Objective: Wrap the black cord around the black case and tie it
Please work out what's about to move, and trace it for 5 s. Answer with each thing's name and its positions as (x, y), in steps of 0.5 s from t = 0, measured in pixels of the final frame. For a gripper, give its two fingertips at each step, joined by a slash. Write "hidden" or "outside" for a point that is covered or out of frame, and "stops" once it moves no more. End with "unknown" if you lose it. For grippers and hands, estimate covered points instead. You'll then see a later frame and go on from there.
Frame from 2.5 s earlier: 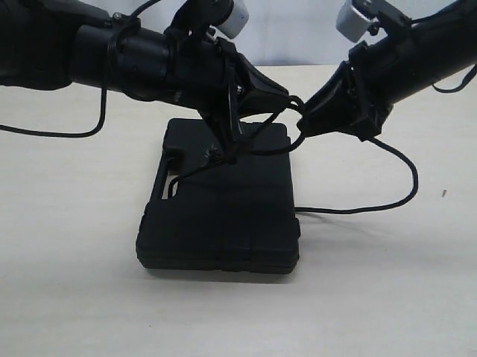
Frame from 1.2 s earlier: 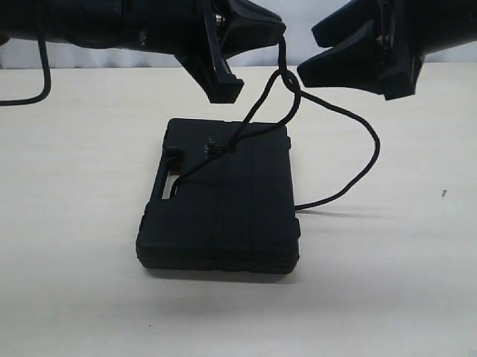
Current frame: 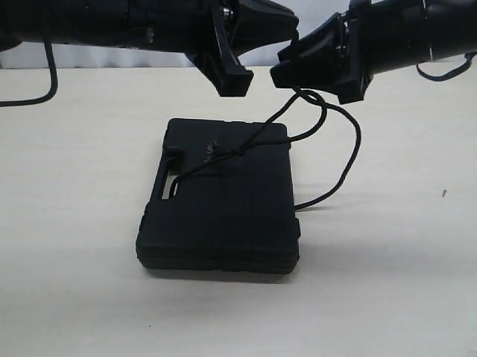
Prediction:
black cord: (286, 140) (287, 136) (289, 129) (300, 159) (300, 149) (306, 150) (311, 151) (312, 155) (311, 162) stops
robot's left gripper: (294, 21)/(294, 22) outside/(270, 21) (235, 79)/(262, 107) (230, 132)/(253, 159) (223, 136)/(246, 163) (220, 118)/(244, 145) (205, 56)/(239, 78) (208, 59)/(236, 76) (228, 15)/(228, 15) (89, 77)/(89, 77) outside
robot's right gripper: (267, 79)/(276, 63) (285, 48)/(287, 46) outside outside outside outside (369, 31)/(395, 28) (395, 24)/(471, 9) outside outside outside

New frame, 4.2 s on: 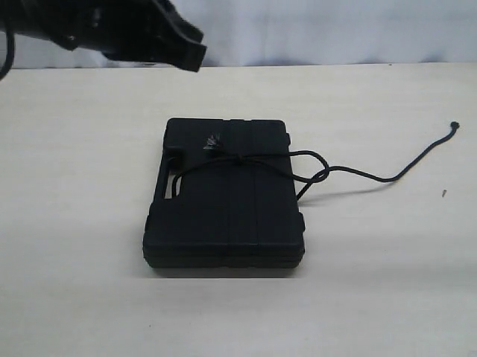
robot's left gripper: (202, 37)/(202, 37) (44, 86)/(44, 86) outside outside outside outside outside outside outside outside outside

